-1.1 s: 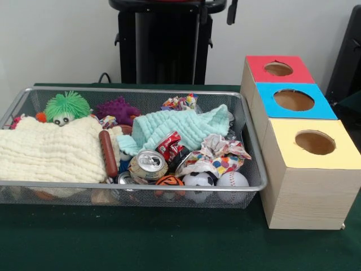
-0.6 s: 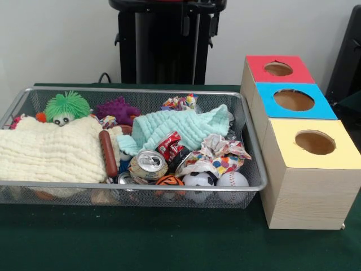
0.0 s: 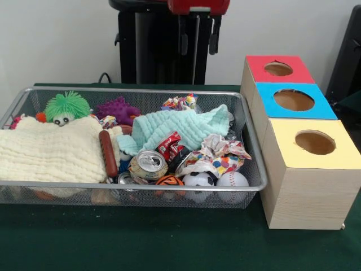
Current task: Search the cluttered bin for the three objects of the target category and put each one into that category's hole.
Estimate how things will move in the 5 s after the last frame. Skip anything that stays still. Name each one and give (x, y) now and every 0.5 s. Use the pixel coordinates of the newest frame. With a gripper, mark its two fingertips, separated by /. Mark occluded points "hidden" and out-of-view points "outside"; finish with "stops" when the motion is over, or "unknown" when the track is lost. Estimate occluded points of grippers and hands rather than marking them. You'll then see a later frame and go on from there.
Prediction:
crumpled polka-dot paper: (180, 105) (180, 105) (180, 105) (179, 106) (176, 110) stops
crushed black soda can: (227, 121) (227, 121) (227, 121) (227, 121) (227, 121) (227, 120) (227, 119) (227, 119) (227, 119) (228, 116) (230, 109)
gripper: (205, 53)/(184, 54) (219, 83)/(200, 85) (217, 97)/(199, 99) (208, 99)/(191, 103) (202, 108)/(185, 112) (205, 110)/(188, 114) (204, 110)/(188, 115) (203, 115)/(187, 120) (204, 121)/(188, 127) (195, 126)/(195, 126) (199, 128)/(199, 128)

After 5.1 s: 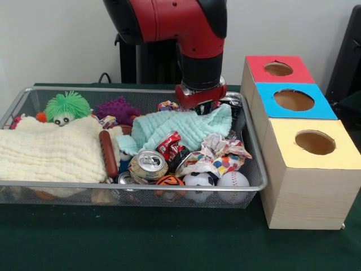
crushed black soda can: (230, 108) (227, 111) (226, 112) (226, 113) (226, 114) (225, 116) stops
wooden sorting box with three holes: (297, 141) (297, 141) (297, 141) (297, 141) (297, 141) (297, 141) (297, 141) (297, 141) (298, 141) (300, 140) (307, 138)
gripper: (199, 128)/(199, 128) (194, 110)/(194, 110) (182, 81)/(182, 81) (199, 95)/(199, 95) (209, 111)/(209, 111) (209, 103)/(194, 108) (204, 102)/(190, 107) (207, 104)/(193, 109) (215, 107)/(203, 111) (217, 106)/(207, 110) (223, 104)/(213, 108)

